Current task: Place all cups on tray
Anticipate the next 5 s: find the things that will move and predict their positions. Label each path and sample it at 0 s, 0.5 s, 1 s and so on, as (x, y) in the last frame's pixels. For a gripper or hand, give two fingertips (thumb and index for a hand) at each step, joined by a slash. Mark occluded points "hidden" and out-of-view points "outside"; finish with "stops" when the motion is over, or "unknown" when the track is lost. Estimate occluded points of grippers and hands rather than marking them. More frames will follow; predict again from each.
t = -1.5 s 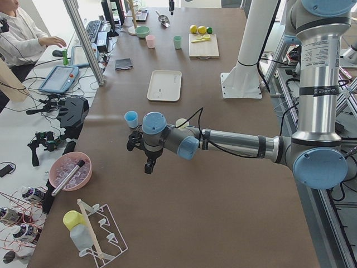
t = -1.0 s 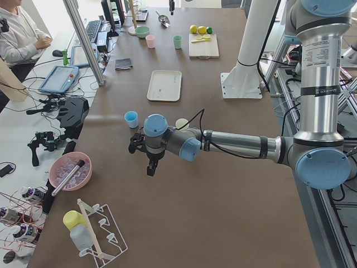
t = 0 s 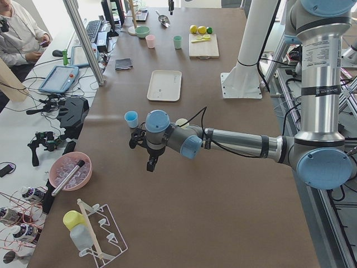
hand on the left: (40, 53)/(44, 55) (35, 46)/(39, 48) (30, 40)/(34, 42) (27, 37)/(31, 38) (25, 36)/(30, 38) (24, 35)/(28, 37) (24, 35)/(28, 37) (24, 35)/(28, 37) (24, 35)/(28, 37) outside outside
hand on the right: (43, 38)/(41, 44) (37, 35)/(35, 40) (30, 33)/(29, 37) (27, 32)/(25, 36) (26, 32)/(24, 35) (25, 31)/(22, 35) (24, 31)/(22, 35) (24, 31)/(21, 35) stops
robot's right gripper: (172, 18)/(170, 14) (172, 18)/(170, 14) (172, 18)/(170, 15) (172, 19)/(170, 16) (172, 19)/(170, 16) (174, 23)/(171, 20) (177, 32)/(175, 29) (178, 37)/(176, 33) (178, 40)/(176, 36) (178, 42)/(177, 39) (175, 42)/(175, 42)

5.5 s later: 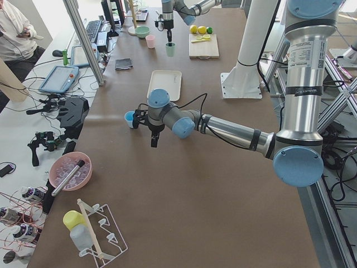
green cup: (170, 50) (172, 60) (174, 70) (174, 71) (174, 71) (174, 71) (174, 71) hidden hidden hidden (174, 71)
cream cup: hidden hidden (182, 127) (182, 127) (182, 127) (182, 124) (180, 115) (175, 98) (169, 86) stops
hand on the left: outside outside outside (13, 31)/(16, 34) (29, 44)/(32, 47) (40, 52)/(43, 54) (41, 50)/(45, 52) (42, 45)/(46, 48) (38, 41)/(44, 44) (37, 39)/(42, 41) (36, 37)/(40, 38)
hand on the right: (24, 31)/(17, 36) (24, 31)/(18, 36) (25, 32)/(19, 37) (26, 34)/(22, 38) (35, 39)/(32, 44) (42, 42)/(39, 47) (46, 41)/(42, 46) stops
robot's left gripper: (154, 146)/(157, 131) (157, 134)/(159, 120) (164, 128)/(166, 115) (176, 131)/(178, 118) (182, 135)/(183, 123) (182, 137)/(183, 129) (182, 126)/(182, 126) (174, 102)/(174, 102) (168, 88)/(168, 88) stops
robot's right gripper: (171, 49)/(171, 48) (173, 63)/(173, 63) (174, 68)/(174, 67) (172, 66)/(172, 62) (170, 64)/(171, 60) (169, 63)/(170, 59) (165, 55)/(167, 52) (160, 43)/(161, 39) (157, 36)/(158, 32) stops

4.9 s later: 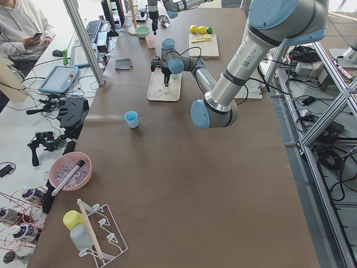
pink cup: (150, 41) (150, 41) (150, 41) (150, 43) (150, 46) (151, 50) (152, 55) (155, 62) (157, 68) hidden hidden
blue cup: (132, 119) (132, 119) (132, 119) (132, 119) (132, 119) (132, 119) (132, 119) (134, 113) (140, 97) (145, 89) (150, 89)
robot's left gripper: (167, 87)/(167, 86) (167, 88)/(168, 81) (165, 93)/(168, 83) (151, 99)/(155, 89) (135, 118)/(140, 107) (125, 130)/(129, 118) (128, 131)/(131, 119) (130, 122)/(131, 119) (138, 102)/(138, 102) (149, 93)/(149, 93) (155, 93)/(155, 91)
robot's right gripper: (156, 37)/(157, 32) (153, 39)/(155, 34) (153, 42)/(155, 37) (154, 42)/(155, 41) (152, 42)/(152, 42) (152, 47)/(152, 47) (155, 55)/(155, 55) (159, 62)/(159, 62) (161, 66)/(161, 65) (158, 64)/(161, 60) (155, 59)/(158, 55)

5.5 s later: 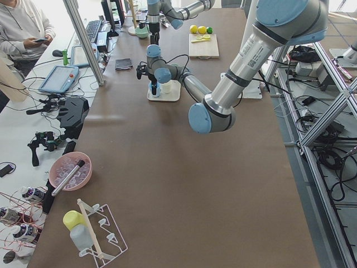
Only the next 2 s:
hand on the left: (37, 39)/(43, 43) (38, 42)/(44, 46) (39, 45)/(45, 48) stops
robot's left gripper: (154, 95)/(155, 85) (149, 113)/(154, 102) (144, 150)/(152, 137) (144, 176)/(152, 160) (145, 182)/(152, 165)
robot's right gripper: (154, 52)/(157, 48) (153, 38)/(155, 34) (159, 26)/(159, 23) (163, 23)/(162, 19) (163, 22)/(162, 18)

